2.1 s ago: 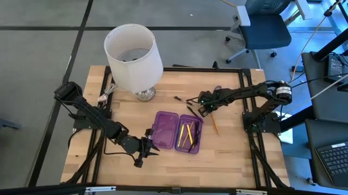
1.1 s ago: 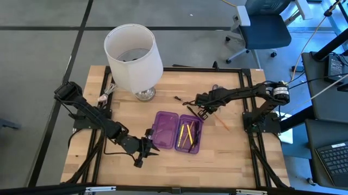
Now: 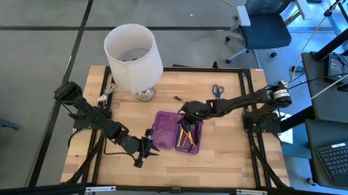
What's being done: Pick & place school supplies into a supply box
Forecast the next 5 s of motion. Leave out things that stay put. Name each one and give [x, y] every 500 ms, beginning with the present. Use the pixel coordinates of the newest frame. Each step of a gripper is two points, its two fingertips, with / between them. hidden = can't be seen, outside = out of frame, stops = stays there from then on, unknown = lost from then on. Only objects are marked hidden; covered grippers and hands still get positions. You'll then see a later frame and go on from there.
orange pencil: [188, 135] [192, 136] [191, 139] [194, 139] [195, 136] stops
robot's left gripper: [160, 152]/[159, 155] [160, 152]/[159, 155] [160, 152]/[159, 155] [160, 152]/[159, 155] [159, 152]/[158, 155] [159, 152]/[158, 155] [154, 150]/[152, 153] [143, 134]/[142, 137] stops
robot's right gripper: [179, 123]/[179, 123] [184, 120]/[184, 120] [180, 124]/[181, 124] [179, 125]/[180, 123] [189, 106]/[191, 103] [190, 110]/[192, 107] [191, 112]/[193, 109] [191, 110]/[192, 109] [190, 105]/[191, 105] [186, 123]/[187, 123] [188, 125]/[188, 124]

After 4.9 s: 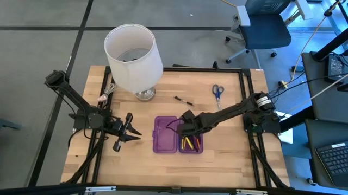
robot's left gripper: [142, 135]/[141, 138] [142, 136]/[141, 138] [142, 136]/[141, 139] [142, 136]/[141, 139] [143, 135]/[142, 138] [146, 127]/[145, 130] [147, 123]/[147, 126] [147, 126]/[146, 129] [147, 126]/[146, 129] [146, 127]/[146, 130] [143, 120]/[143, 122]
robot's right gripper: [187, 124]/[188, 124] [189, 127]/[190, 126] [187, 128]/[191, 125] [189, 112]/[192, 107] [188, 103]/[190, 98] [190, 106]/[192, 102] [189, 103]/[189, 103] [188, 104]/[188, 103] [189, 126]/[189, 125] [192, 138]/[193, 137] [192, 140]/[193, 140]

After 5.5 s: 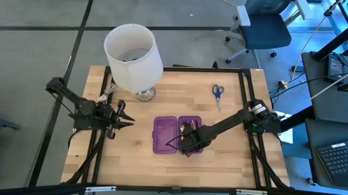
blue-handled scissors: [218, 96] [218, 96] [218, 96] [218, 96] [218, 96] [218, 96] [218, 98] [217, 99] [216, 101] [201, 109] [192, 126]
robot's left gripper: [135, 121]/[134, 124] [134, 120]/[133, 123] [134, 119]/[133, 122] [135, 104]/[136, 106] stops
robot's right gripper: [192, 142]/[194, 140] [194, 126]/[196, 124] [200, 100]/[203, 97] [207, 87]/[209, 86] [215, 86]/[218, 86] [215, 88]/[221, 86] [214, 92]/[220, 91] [214, 93]/[217, 92] [212, 96]/[215, 95] [197, 104]/[200, 103] [185, 120]/[187, 119]

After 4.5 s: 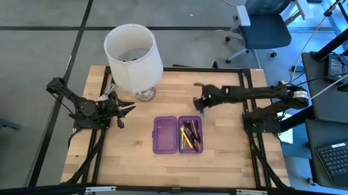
blue-handled scissors: [201, 109] [192, 126] [190, 136] [192, 137] stops
robot's left gripper: [135, 103]/[136, 106] [135, 104]/[136, 106] [135, 104]/[136, 106] [135, 103]/[136, 106] [135, 103]/[136, 106] [135, 103]/[136, 106] [136, 105]/[137, 107] [145, 116]/[145, 119] [155, 131]/[156, 134] [159, 141]/[160, 144] [169, 152]/[170, 155]
robot's right gripper: [197, 104]/[200, 103] [185, 120]/[187, 119] [182, 128]/[184, 127] [186, 129]/[189, 128] [187, 132]/[190, 131] [190, 133]/[193, 129] [196, 133]/[197, 128] [207, 120]/[206, 116] [215, 135]/[214, 131] stops

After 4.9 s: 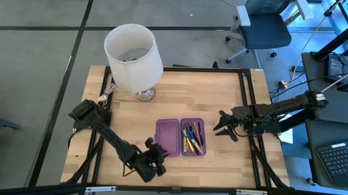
robot's left gripper: [168, 151]/[169, 154] [173, 152]/[174, 155] [176, 156]/[178, 166] [179, 150]/[182, 161] [182, 146]/[184, 160] [172, 149]/[176, 163] [164, 156]/[169, 170] [165, 163]/[170, 175] [165, 162]/[171, 173] [166, 155]/[172, 166] [165, 151]/[172, 162]
robot's right gripper: [215, 135]/[213, 131] [215, 135]/[214, 131] [216, 135]/[214, 131] [215, 134]/[214, 129] [215, 133]/[213, 128] [215, 133]/[213, 128] [214, 132]/[213, 128] [214, 132]/[213, 128] [212, 124]/[212, 120] [210, 118]/[210, 114] [207, 118]/[208, 113]

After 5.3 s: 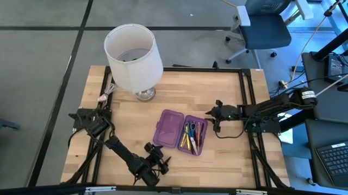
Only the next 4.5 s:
orange pencil: [198, 137] [195, 142] [194, 145] [193, 148] [192, 151] stops
black pen: [196, 135] [193, 140] [193, 142] [192, 145] [192, 148] stops
black and white pen: [192, 133] [191, 137] [191, 140] [191, 142] stops
blue-handled scissors: [192, 135] [188, 138] [188, 139] [187, 141] stops
purple supply box: [181, 132] [181, 131] [183, 131] [184, 132] [185, 133] stops
robot's left gripper: [162, 146]/[170, 156] [164, 136]/[172, 145] [161, 138]/[169, 147] [155, 137]/[163, 146] [155, 133]/[163, 142] [155, 125]/[164, 133] [156, 120]/[165, 128] [151, 119]/[160, 126] [155, 126]/[163, 134] [157, 137]/[164, 149]
robot's right gripper: [205, 119]/[205, 114] [205, 129]/[205, 125] [209, 140]/[207, 136] [211, 148]/[209, 143] [210, 145]/[209, 140] [207, 138]/[206, 133] stops

